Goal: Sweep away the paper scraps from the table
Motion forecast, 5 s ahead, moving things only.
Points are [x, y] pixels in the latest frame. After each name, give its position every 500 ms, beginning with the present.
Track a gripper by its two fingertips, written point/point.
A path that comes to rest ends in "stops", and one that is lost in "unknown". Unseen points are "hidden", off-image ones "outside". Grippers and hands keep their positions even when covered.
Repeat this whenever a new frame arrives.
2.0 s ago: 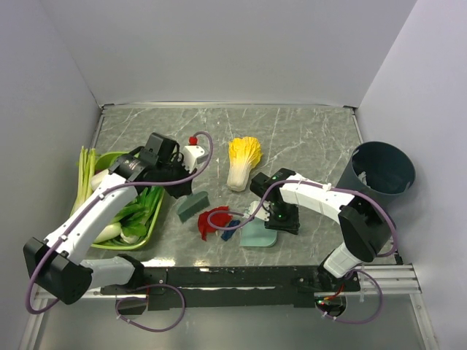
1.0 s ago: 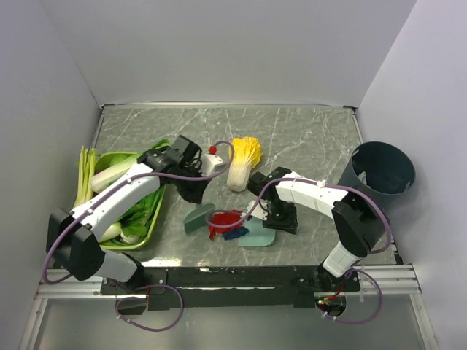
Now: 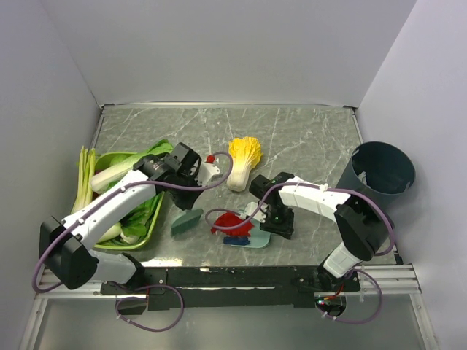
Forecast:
green hand brush: [186, 217] [201, 218] [201, 209] [183, 192] [183, 182] [195, 177] [205, 172] [209, 168] [215, 155] [215, 154] [215, 150]
green dustpan: [255, 232] [250, 229] [247, 227] [245, 214] [253, 177] [275, 142] [314, 110] [373, 123] [398, 144] [426, 141] [430, 137]
red paper scrap: [232, 224] [235, 220] [239, 215] [240, 202] [249, 167] [272, 134] [311, 104] [368, 114] [388, 133] [410, 129] [409, 130]
blue paper scrap: [236, 240] [235, 235] [239, 231] [239, 220] [250, 186] [267, 151] [300, 120] [353, 131] [374, 148] [401, 147] hidden
robot's left gripper: [191, 206]/[192, 207] [208, 204]/[209, 205] [209, 198]/[209, 199] [185, 186]/[186, 188] [182, 175]/[183, 176] [195, 169]/[196, 169] [200, 162]/[201, 163] [203, 158]/[204, 159] [208, 144]/[209, 145] [208, 143]/[208, 144] [207, 140]/[208, 141]
robot's right gripper: [288, 238]/[289, 231] [284, 235]/[285, 228] [280, 236]/[282, 229] [276, 232]/[279, 225] [275, 192]/[280, 185] [284, 172]/[290, 166] [322, 147]/[331, 143] [371, 167]/[382, 165] [391, 189]/[403, 189] [424, 189]/[437, 188] [447, 180]/[459, 176]

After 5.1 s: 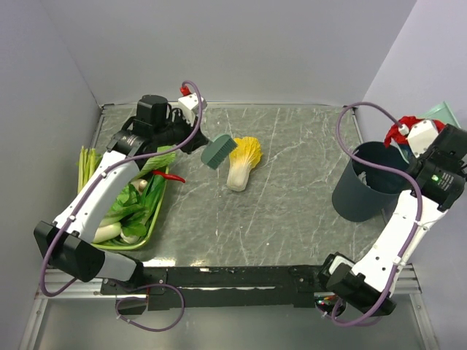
green hand brush: [215, 149] [216, 147] [217, 146] [219, 143] [218, 142] [214, 138] [200, 141] [195, 160] [193, 165] [196, 172] [197, 178]
green dustpan: [431, 137] [423, 149] [430, 147] [415, 147] [406, 135] [367, 91] [310, 102] [282, 144] [282, 163] [286, 162] [291, 167]
red paper scrap: [409, 131] [395, 150] [393, 151] [363, 176] hidden hidden hidden hidden hidden hidden hidden
robot's left gripper: [207, 139]/[208, 140] [209, 137]/[210, 137] [210, 136]/[210, 137] [212, 133]/[213, 133] [212, 133]/[213, 133] [207, 129]/[208, 129] [192, 135]/[193, 136] [197, 153]/[197, 154] [200, 157]/[200, 158] [205, 167]/[205, 168] [204, 176]/[204, 177]
robot's right gripper: [448, 182]/[460, 177] [449, 193]/[458, 186] [462, 186]/outside [453, 185]/[462, 177] [442, 173]/[451, 166] [391, 134]/[401, 128] [320, 135]/[327, 132] [294, 172]/[299, 171] [295, 187]/[301, 185] [301, 187]/[307, 185] [308, 187]/[315, 185]

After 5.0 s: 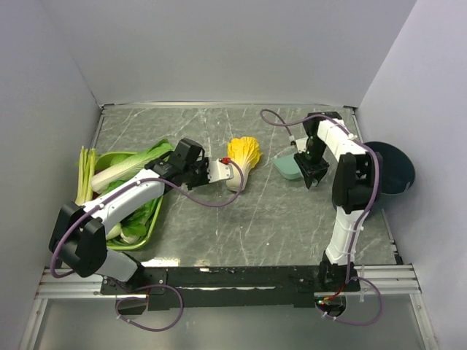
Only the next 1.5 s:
green hand brush: [197, 178] [201, 191] [204, 198] [204, 198]
robot's left gripper: [204, 177]/[204, 178] [202, 192]/[203, 205] [195, 167]/[205, 189] [161, 127]/[184, 137]
robot's right gripper: [309, 187]/[315, 185] [302, 198]/[322, 192] [295, 141]/[317, 132] [303, 111]/[331, 107]

